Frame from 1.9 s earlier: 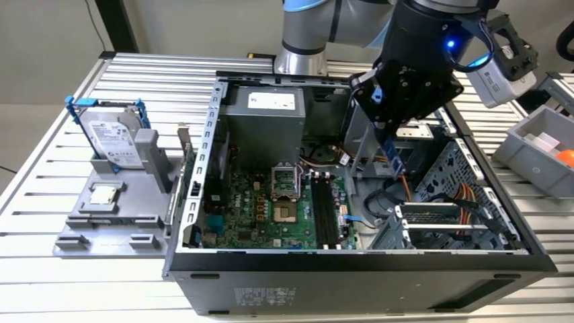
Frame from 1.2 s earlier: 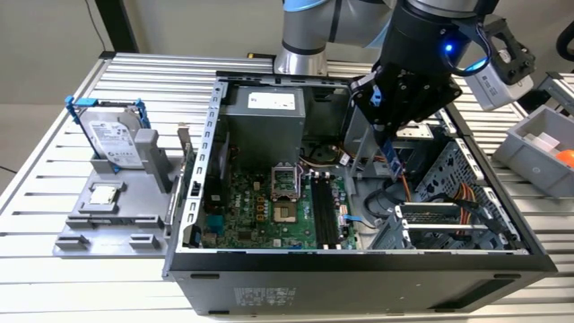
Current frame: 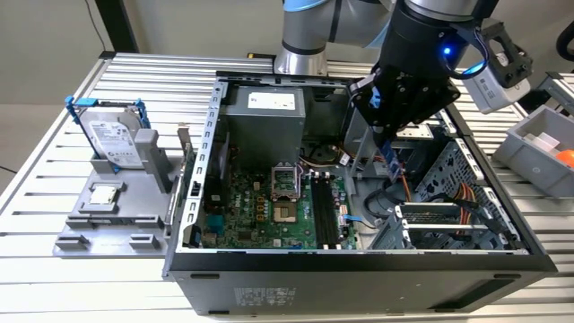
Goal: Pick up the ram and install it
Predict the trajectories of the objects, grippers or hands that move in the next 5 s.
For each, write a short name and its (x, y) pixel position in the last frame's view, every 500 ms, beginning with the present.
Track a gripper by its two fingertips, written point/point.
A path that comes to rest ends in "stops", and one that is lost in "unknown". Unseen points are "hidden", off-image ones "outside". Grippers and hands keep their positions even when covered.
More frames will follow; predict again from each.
blue RAM stick: (388, 155) (388, 156) (387, 156) (387, 157) (387, 159) (386, 160) (386, 161) (384, 162) stops

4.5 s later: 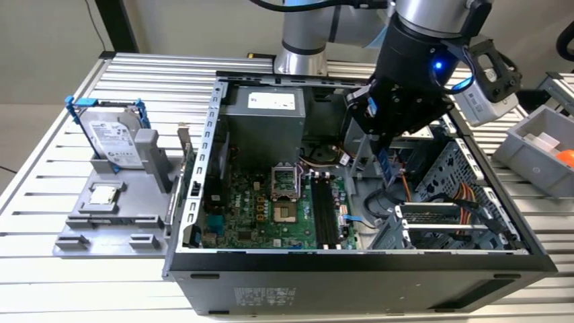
blue RAM stick: (383, 164) (382, 165) (382, 166) (381, 167) (381, 168) (380, 169) (378, 171) stops
gripper: (377, 150)/(377, 150) (377, 151)/(377, 151) (376, 152)/(376, 152) (376, 154)/(376, 154) (375, 155)/(375, 155) (374, 156)/(374, 156) (373, 157)/(373, 157) stops

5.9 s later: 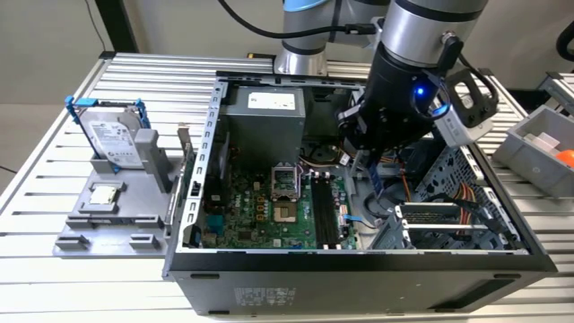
gripper: (369, 163)/(369, 163) (368, 164)/(368, 164) (367, 165)/(367, 165) (366, 166)/(366, 166) (365, 167)/(365, 167) (365, 168)/(365, 168) (365, 169)/(365, 169) stops

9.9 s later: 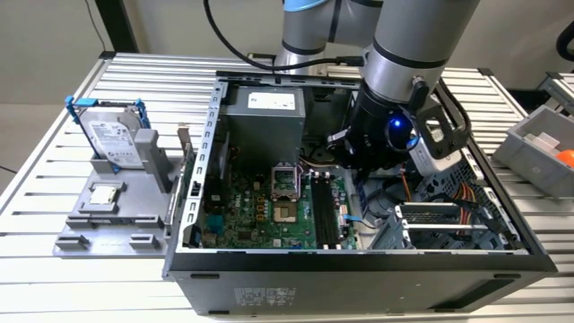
blue RAM stick: (361, 191) (359, 192) (358, 193) (357, 194) (357, 195) (356, 196) (354, 197) (353, 198) (351, 199) stops
gripper: (358, 180)/(358, 180) (357, 182)/(357, 182) (355, 183)/(355, 183) (355, 184)/(355, 184) (354, 184)/(354, 184) (354, 186)/(354, 186) (353, 187)/(353, 187) (352, 189)/(352, 189) (350, 191)/(350, 191) stops

